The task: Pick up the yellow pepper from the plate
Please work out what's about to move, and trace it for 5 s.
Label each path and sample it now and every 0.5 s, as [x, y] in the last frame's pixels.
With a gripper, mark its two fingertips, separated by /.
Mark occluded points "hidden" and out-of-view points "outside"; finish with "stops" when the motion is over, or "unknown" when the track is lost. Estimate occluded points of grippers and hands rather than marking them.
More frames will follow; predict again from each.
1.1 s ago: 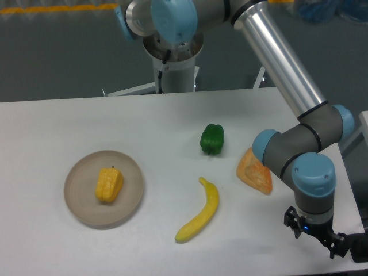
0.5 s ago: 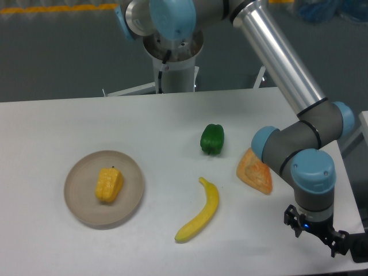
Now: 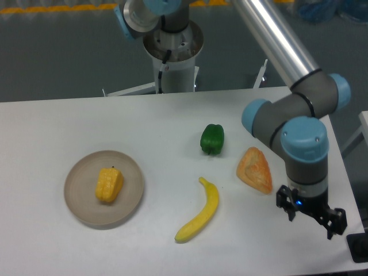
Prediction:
yellow pepper: [109, 185] [109, 185] [109, 185] [109, 185] [109, 185] [109, 185] [108, 185] [115, 184] [136, 182] [175, 175] [220, 167]
gripper: [333, 238]/[296, 220] [283, 185]/[247, 174] [200, 167]/[167, 158] [139, 169]/[108, 159] [121, 173]/[93, 162] [121, 176]/[93, 165] [119, 177]/[98, 169] [116, 177]/[102, 171] [132, 176]/[117, 171] [210, 159]/[196, 152] [248, 155]/[233, 148]

